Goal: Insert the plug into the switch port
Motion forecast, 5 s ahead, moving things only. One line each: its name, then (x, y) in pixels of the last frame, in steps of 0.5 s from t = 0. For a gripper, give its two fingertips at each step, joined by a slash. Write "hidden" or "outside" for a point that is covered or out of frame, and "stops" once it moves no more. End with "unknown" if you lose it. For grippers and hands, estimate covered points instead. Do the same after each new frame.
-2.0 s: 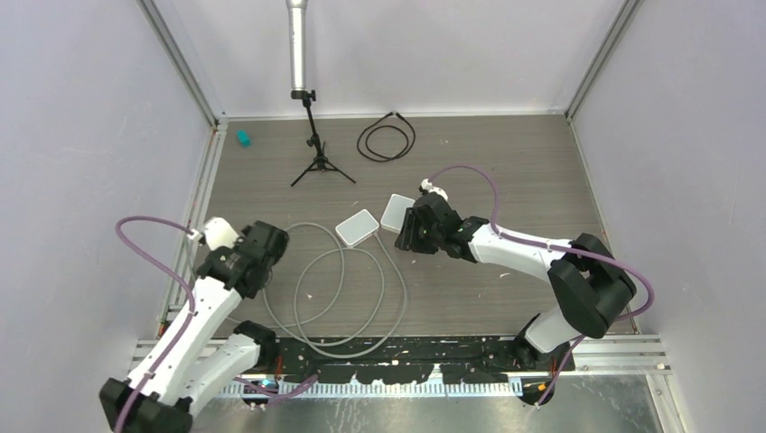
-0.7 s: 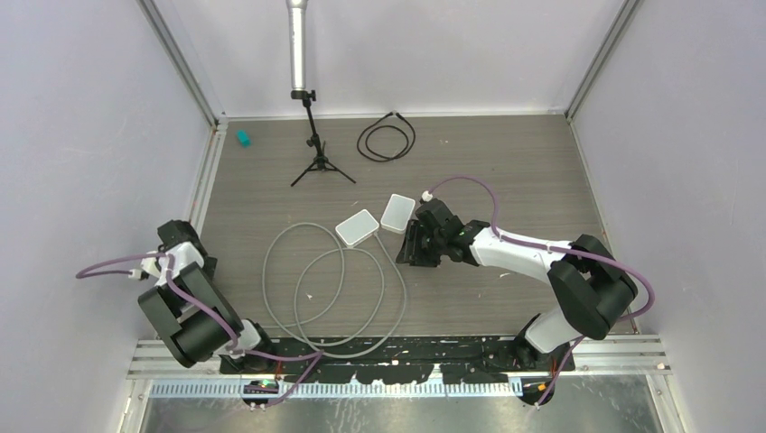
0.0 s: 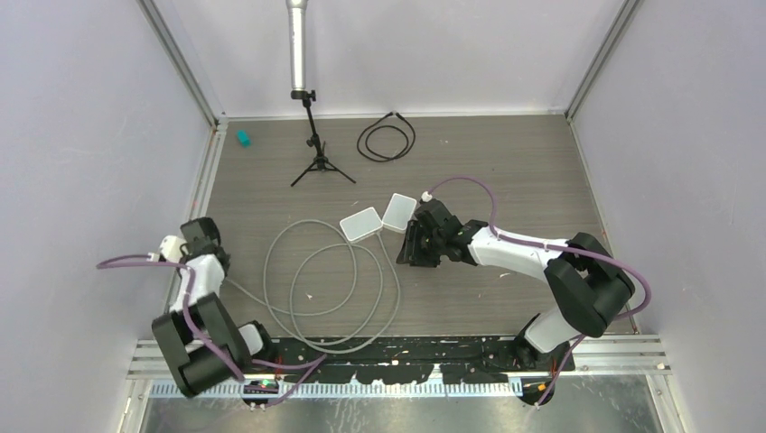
grey cable with plug: (326, 287) (335, 263) (375, 273) (412, 282) (431, 289) (439, 291) stops
white switch box: (360, 225) (370, 218) (371, 223) (372, 227) stops
robot's left gripper: (217, 275)/(217, 274) (237, 224)/(238, 224) (287, 229)/(288, 228) (363, 272)/(364, 273) (398, 270)/(399, 271) (410, 272)/(411, 272) (406, 273)/(424, 282) (373, 265)/(392, 286) (389, 280)/(401, 309) (389, 273)/(399, 305) (407, 282)/(415, 315)
robot's right gripper: (399, 262)/(411, 264) (407, 248)/(419, 250) (427, 228)/(442, 231) (431, 227)/(449, 231) (426, 229)/(442, 239) (412, 232)/(424, 240) (414, 231)/(416, 232) (419, 232)/(420, 231) (410, 271)/(410, 270) (396, 326)/(396, 324) (392, 332)/(392, 330)

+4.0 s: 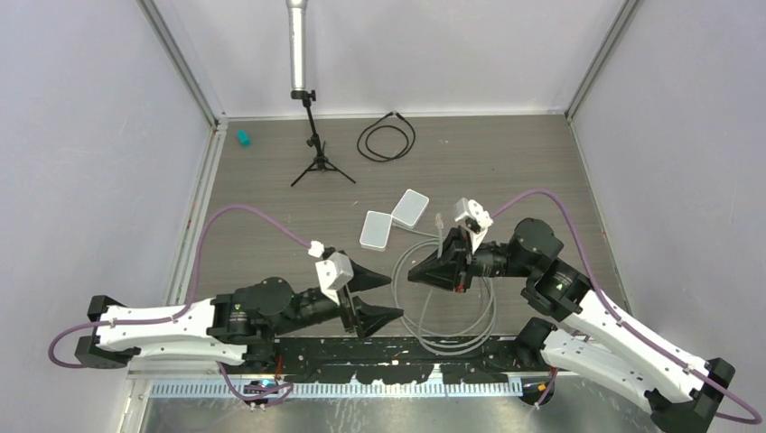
robot's left gripper: (392, 280)/(403, 310) (389, 273)/(399, 305) (408, 283)/(417, 315) (416, 291)/(422, 315) (409, 288)/(413, 307) (415, 298)/(416, 299) (402, 295)/(403, 297) (404, 298)/(404, 300) (394, 279)/(402, 322) (378, 275)/(389, 321) (375, 281)/(383, 329)
robot's right gripper: (408, 275)/(408, 273) (396, 328)/(395, 326) (392, 332)/(392, 330) (393, 334)/(392, 332) (394, 336)/(393, 334) (393, 336)/(392, 334) (398, 332)/(393, 303) (382, 310)/(382, 307) (387, 304)/(387, 301) (394, 298)/(394, 295) (386, 311)/(386, 307)

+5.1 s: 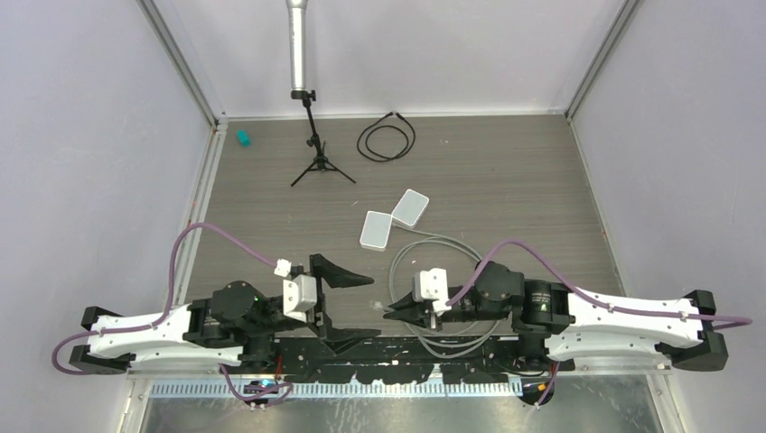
robot's left gripper: (376, 283)/(383, 331) (382, 301)/(381, 350) (379, 305)/(378, 346) (377, 310)/(378, 332) (369, 302)/(371, 324) (372, 300)/(374, 322) (373, 306)/(374, 311) (375, 307)/(376, 312) (371, 289)/(373, 293) (345, 270)/(348, 271) (334, 282)/(337, 280)
robot's right gripper: (384, 313)/(384, 310) (379, 310)/(379, 307) (376, 312)/(377, 309) (376, 314)/(376, 311) (377, 316)/(377, 313) (377, 316)/(377, 313) (379, 316)/(379, 313) (377, 319)/(377, 306) (375, 302)/(378, 286) (392, 280)/(400, 264) (382, 294)/(387, 278)

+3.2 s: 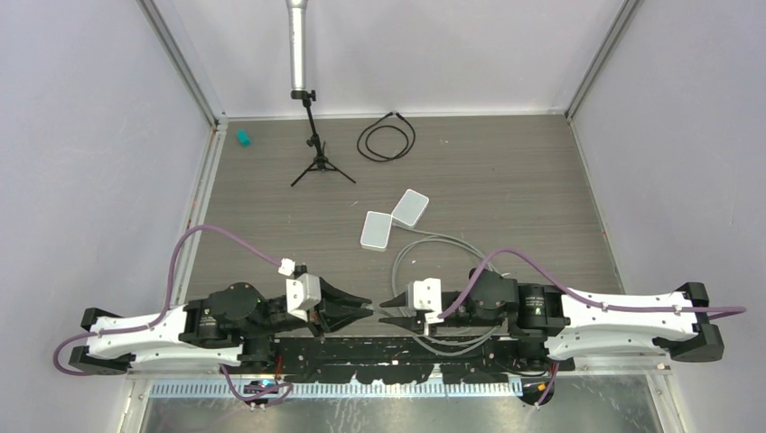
robot's left gripper: (374, 305)/(375, 310) (375, 306)/(376, 311) (364, 275)/(366, 277) (335, 276)/(338, 275) (335, 286)/(338, 284) (342, 287)/(344, 285) (348, 286)/(351, 283) (331, 272)/(348, 247) (325, 242)/(346, 269) (384, 284)/(385, 336) (395, 289)/(393, 337)
robot's right gripper: (379, 318)/(379, 306) (374, 318)/(374, 305) (384, 290)/(390, 273) (391, 287)/(397, 271) (374, 295)/(379, 279) (360, 300)/(364, 284) (352, 289)/(353, 286) (369, 274)/(369, 273) (401, 258)/(401, 257) (399, 296)/(399, 296) (403, 304)/(403, 303)

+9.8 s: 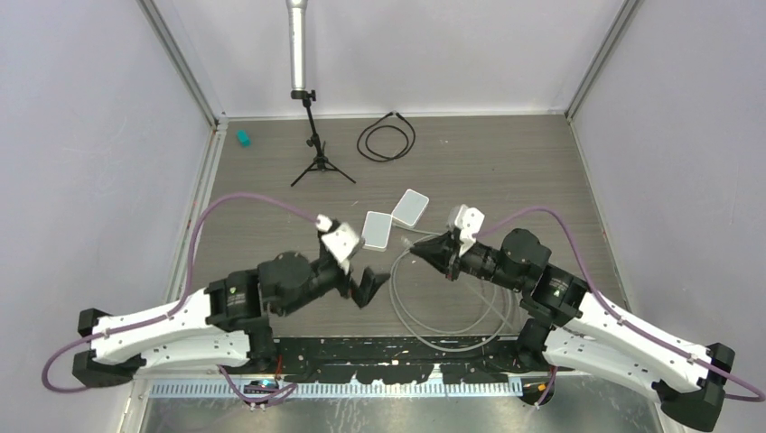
white switch box: (409, 208) (409, 208) (409, 208) (408, 205) (405, 200) (382, 225) (349, 282) (350, 288) stops
robot's left gripper: (363, 241)/(391, 273) (382, 218)/(410, 236) (393, 198)/(419, 214) (397, 201)/(422, 217) (403, 200)/(422, 212) (368, 216)/(391, 227) (337, 276)/(361, 284) (338, 284)/(369, 293) (335, 275)/(368, 283) (326, 277)/(354, 279) (318, 272)/(342, 276)
robot's right gripper: (413, 246)/(413, 246) (451, 236)/(451, 236) (456, 245)/(456, 245) (452, 250)/(452, 249) (462, 250)/(462, 250) (459, 252)/(459, 252) (437, 259)/(437, 259) (432, 262)/(432, 262) (420, 269)/(420, 269) (391, 300)/(391, 300) (384, 296)/(385, 296)

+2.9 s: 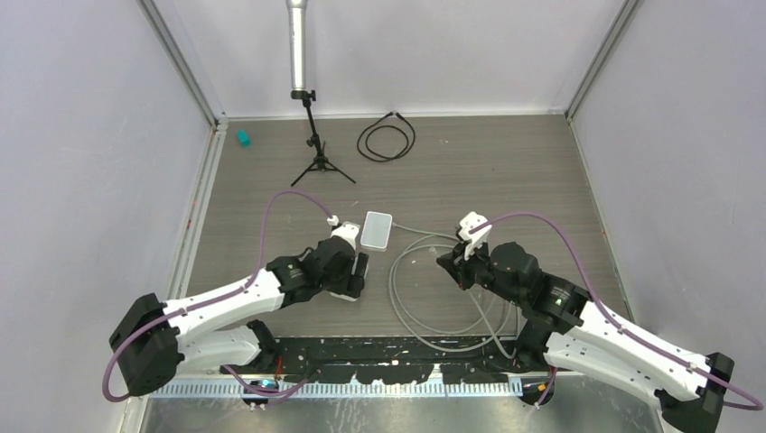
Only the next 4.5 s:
robot's left gripper: (338, 275)/(362, 283) (338, 284)/(367, 293) (334, 277)/(367, 286) (328, 277)/(356, 279) (319, 272)/(343, 276) (332, 280)/(353, 289) (353, 287)/(364, 307) (353, 285)/(365, 308) (318, 271)/(347, 278) (320, 264)/(348, 269)
robot's right gripper: (439, 259)/(439, 259) (432, 261)/(432, 261) (423, 267)/(423, 267) (393, 297)/(393, 297) (386, 296)/(386, 295) (380, 314)/(380, 314) (362, 327)/(362, 327) (356, 329)/(356, 329) (381, 308)/(381, 308) (379, 303)/(379, 303)

